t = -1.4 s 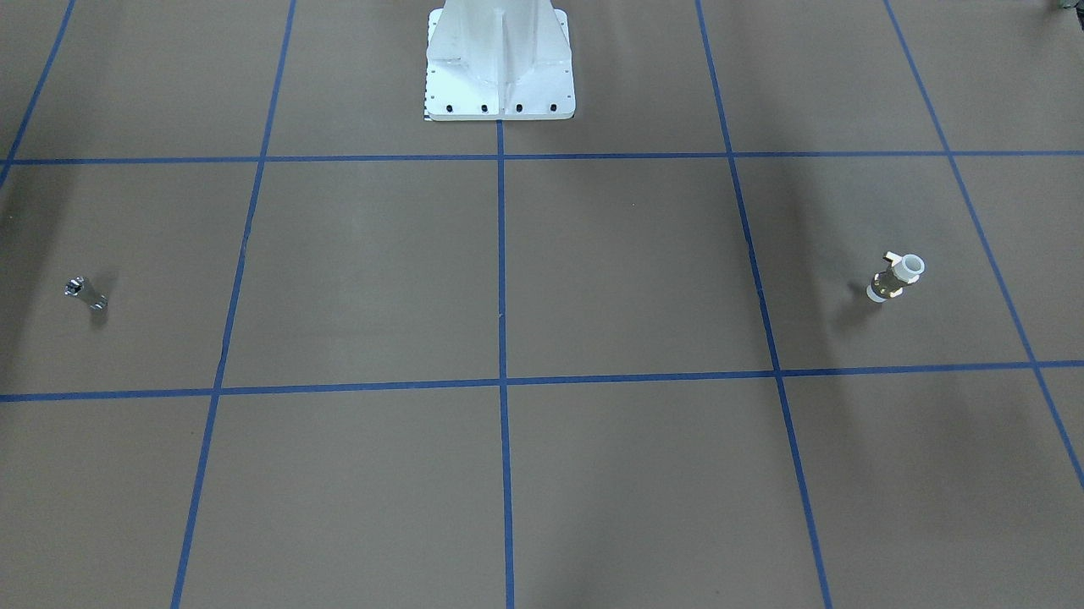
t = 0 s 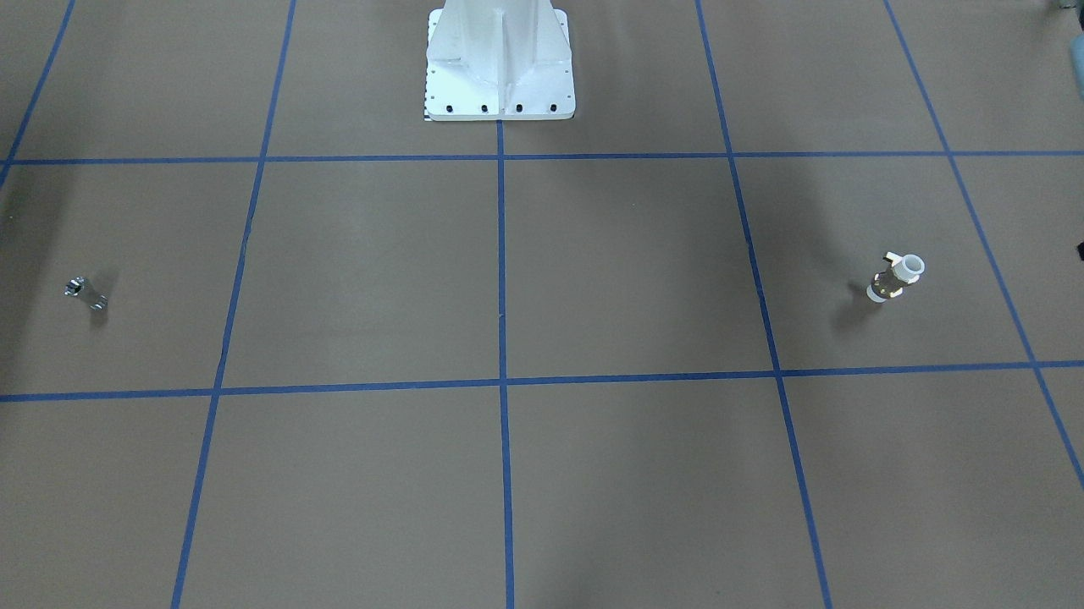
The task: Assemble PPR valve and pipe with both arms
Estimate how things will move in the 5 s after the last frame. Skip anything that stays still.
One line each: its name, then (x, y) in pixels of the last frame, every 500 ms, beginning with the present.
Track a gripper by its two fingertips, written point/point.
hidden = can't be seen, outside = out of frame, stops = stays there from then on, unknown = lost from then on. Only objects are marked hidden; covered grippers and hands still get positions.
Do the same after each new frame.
white and brass PPR valve: (894, 277) (894, 277) (894, 277) (894, 277) (894, 277) (894, 277) (873, 264) (846, 252) (766, 257) hidden hidden
robot's left gripper: outside/(1081, 255) (1008, 274)/(942, 272) (954, 283)/(893, 280) (941, 279)/(882, 276) (929, 276)/(873, 273) (921, 269)/(882, 266) (901, 255)/(877, 253) (861, 237)/(834, 237) (742, 251)/(714, 253) (607, 297)/(578, 298) (527, 321)/(500, 320)

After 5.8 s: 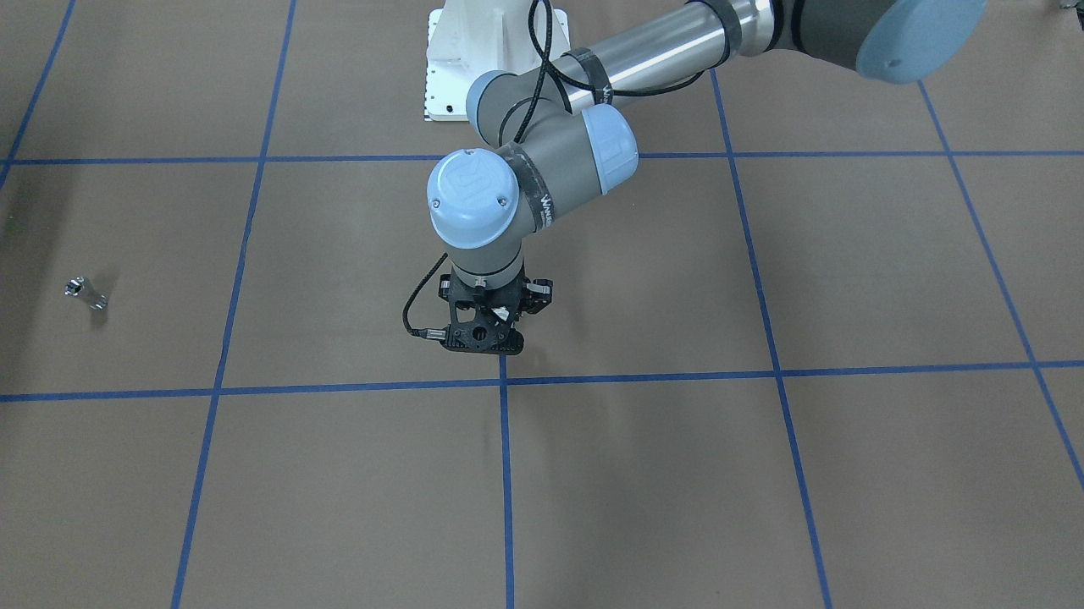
robot's left gripper: (515, 314)/(490, 312) (517, 312)/(491, 310) (515, 309)/(490, 307) (517, 309)/(492, 307) (521, 309)/(488, 305) (533, 309)/(473, 303) (532, 308)/(472, 302) (529, 307)/(467, 302) (563, 299)/(490, 293) (709, 287)/(635, 274) (745, 272)/(670, 258)
robot's right gripper: outside outside outside outside outside outside outside outside outside outside (27, 273)/outside

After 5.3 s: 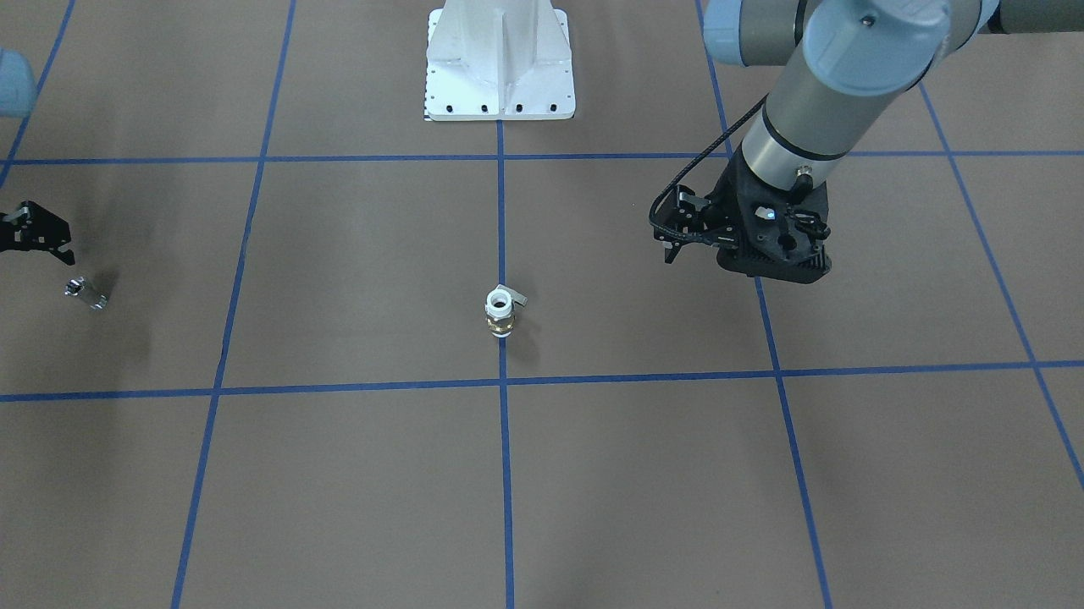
small metal pipe fitting: (85, 293) (85, 293) (85, 293) (85, 293) (85, 293) (85, 293) (85, 293) (85, 293) (85, 293) (172, 303) (263, 313)
robot's right gripper: (72, 260)/(3, 284) (94, 256)/(29, 286) (109, 258)/(47, 289) (109, 263)/(48, 294) (109, 273)/(56, 301) (108, 281)/(70, 301) (104, 283)/(74, 299) (102, 284)/(74, 299) (95, 286)/(76, 296) (79, 290)/(58, 299) (144, 311)/(118, 315)

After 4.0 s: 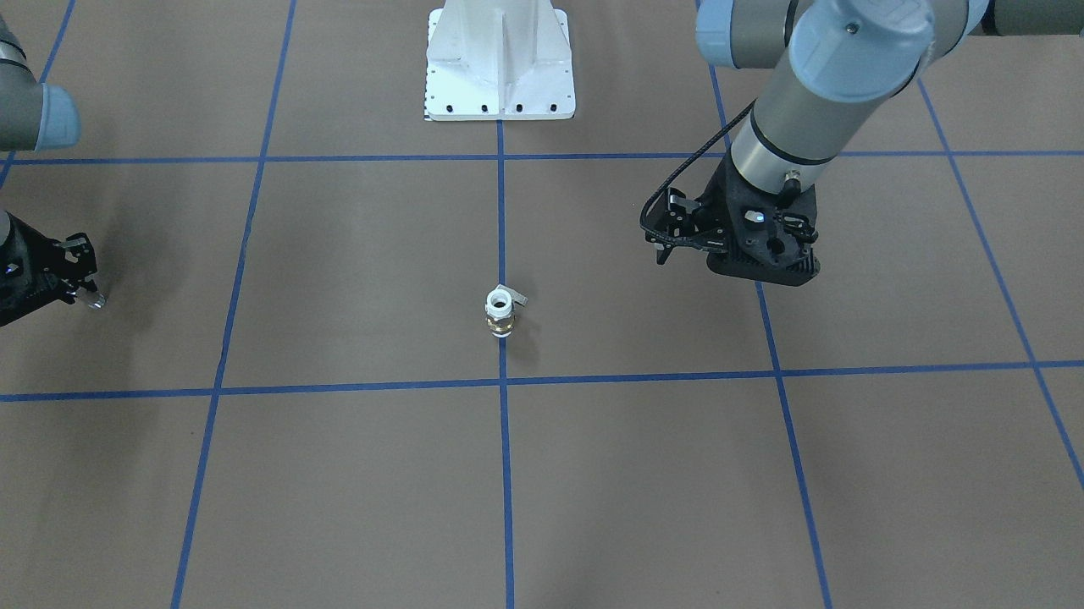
small metal pipe fitting: (85, 293) (176, 303) (267, 314) (358, 324) hidden hidden hidden hidden hidden hidden hidden
robot's left gripper: (738, 270)/(664, 258) (738, 270)/(664, 257) (756, 271)/(682, 258) (831, 267)/(758, 251) (869, 268)/(795, 252) stops
robot's right gripper: (95, 286)/(76, 296) (78, 291)/(57, 300) (151, 312)/(125, 315) (360, 328)/(336, 325) (484, 311)/(460, 308) (514, 303)/(492, 300) (509, 299)/(488, 297) stops

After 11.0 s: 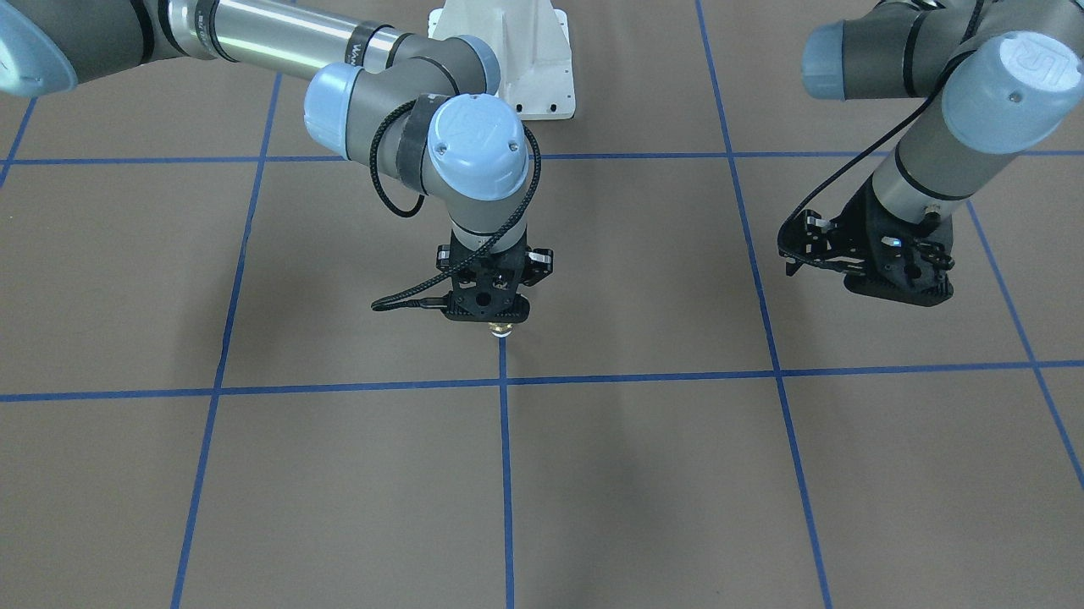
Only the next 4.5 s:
robot's left gripper: (864, 283)/(792, 269) (864, 284)/(792, 270) (864, 284)/(792, 270) (864, 283)/(792, 270) (864, 283)/(792, 270) (864, 284)/(792, 270) (882, 281)/(807, 266) (1062, 292)/(979, 275) outside outside
robot's right gripper: (508, 289)/(487, 288) (512, 293)/(492, 292) (513, 293)/(492, 293) (514, 293)/(492, 292) (521, 293)/(482, 292) (527, 290)/(481, 289) (464, 276)/(388, 273) (160, 285)/(70, 297) outside outside

